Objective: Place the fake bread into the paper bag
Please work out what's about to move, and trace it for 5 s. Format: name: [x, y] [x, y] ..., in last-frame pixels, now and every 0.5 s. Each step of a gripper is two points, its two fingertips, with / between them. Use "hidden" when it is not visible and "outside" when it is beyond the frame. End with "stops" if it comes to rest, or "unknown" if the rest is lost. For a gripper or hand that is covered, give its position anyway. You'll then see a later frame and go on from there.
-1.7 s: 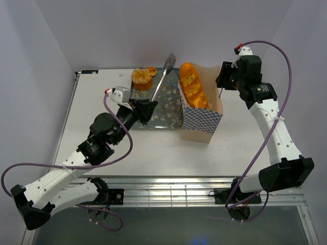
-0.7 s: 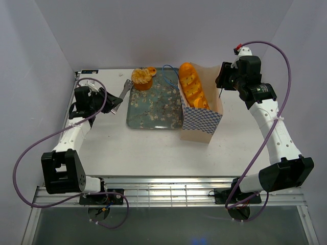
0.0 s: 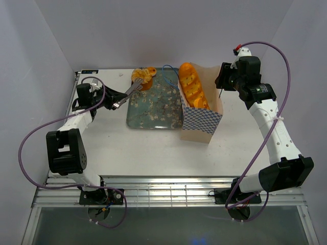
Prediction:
metal tongs: [129, 93] [128, 91] [128, 89] [130, 88] [132, 87] [132, 88] [129, 85] [126, 80] [145, 99] [164, 115] [170, 113]
round crumb-topped bread: [142, 79] [142, 79] [142, 79] [142, 79] [142, 78] [141, 77] [140, 64] [143, 46] [169, 69] [194, 91] [204, 95]
robot's left gripper: [125, 100]/[127, 95] [126, 100]/[127, 94] [125, 96]/[126, 89] [129, 96]/[129, 88] [131, 92]/[132, 85] [132, 91]/[132, 90] [128, 87]/[128, 86] [124, 88]/[124, 87] [143, 112]/[144, 112] [158, 124]/[159, 124] [163, 125]/[165, 123]

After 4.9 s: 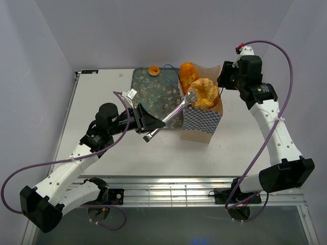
metal tongs: [172, 115] [159, 102] [145, 89] [136, 83] [135, 87] [141, 87] [143, 85] [143, 84] [144, 82] [142, 80] [142, 76]
round crumb-topped bread: [204, 94] [205, 99] [205, 104] [206, 107] stops
small pink-frosted donut: [154, 71] [154, 71] [154, 71] [154, 71] [154, 71] [154, 71] [154, 71] [154, 71] [155, 70] [154, 68] [157, 61]
robot's left gripper: [163, 125]/[165, 124] [162, 124]/[165, 122] [141, 100]/[146, 101] [126, 90]/[133, 88] [130, 93]/[134, 88] [139, 94]/[141, 88] [139, 90]/[140, 85] [139, 89]/[140, 83] [141, 87]/[141, 82] [142, 87]/[142, 83] [133, 76]/[134, 73]

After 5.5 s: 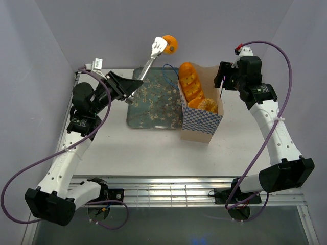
metal tongs: [146, 69] [168, 96] [170, 104] [170, 103] [161, 99] [128, 95] [110, 108] [117, 131] [114, 134] stops
small pink-frosted donut: [169, 44] [192, 78] [192, 89] [191, 95] [190, 99] stops
robot's left gripper: [141, 82]/[142, 81] [161, 111]/[164, 110] [160, 114]/[165, 113] [160, 114]/[165, 114] [157, 113]/[161, 112] [114, 101]/[121, 100] [106, 123]/[113, 121] [108, 140]/[115, 137] [113, 138]/[121, 135] [114, 142]/[127, 135] [125, 133]/[138, 125]
robot's right gripper: [215, 80]/[230, 81] [216, 79]/[234, 80] [216, 83]/[234, 84] [217, 83]/[234, 84] [217, 83]/[234, 84] [216, 84]/[234, 85] [214, 87]/[231, 88] [213, 91]/[230, 91] [211, 96]/[228, 96] [212, 101]/[229, 100] [212, 117]/[228, 119]

